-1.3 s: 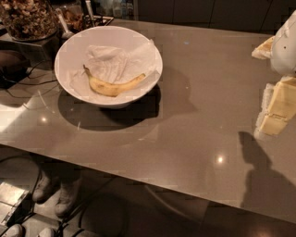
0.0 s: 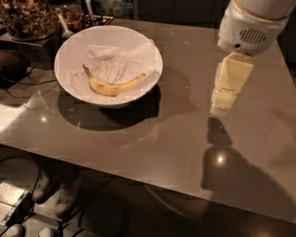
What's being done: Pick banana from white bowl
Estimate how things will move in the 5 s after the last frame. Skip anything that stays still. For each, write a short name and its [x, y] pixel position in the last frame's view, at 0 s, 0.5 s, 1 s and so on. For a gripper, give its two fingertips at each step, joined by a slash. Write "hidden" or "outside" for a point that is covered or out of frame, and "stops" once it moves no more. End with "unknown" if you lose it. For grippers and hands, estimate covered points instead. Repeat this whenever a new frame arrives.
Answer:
robot gripper: [218, 114]/[220, 91] [198, 104]/[199, 83] [174, 99]/[176, 79] [149, 97]/[151, 77] [128, 94]/[129, 75] [120, 94]/[121, 75] [116, 94]/[117, 76] [116, 93]/[118, 76] [117, 93]/[118, 76] [117, 94]/[119, 77] [119, 96]/[121, 80]

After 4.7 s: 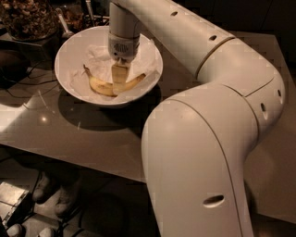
yellow banana: [112, 86] [112, 86] [112, 86] [113, 85] [112, 83] [111, 81] [109, 81] [109, 80] [111, 81] [116, 85] [120, 89]
robot gripper: [118, 94]/[119, 78] [120, 96]/[121, 81] [122, 97]/[123, 84] [122, 95]/[122, 86] [121, 94]/[121, 85] [119, 93]/[120, 84] [118, 93]/[119, 84] [119, 93]/[120, 84] [122, 95]/[123, 85] [126, 103]/[128, 92] [131, 112]/[134, 99]

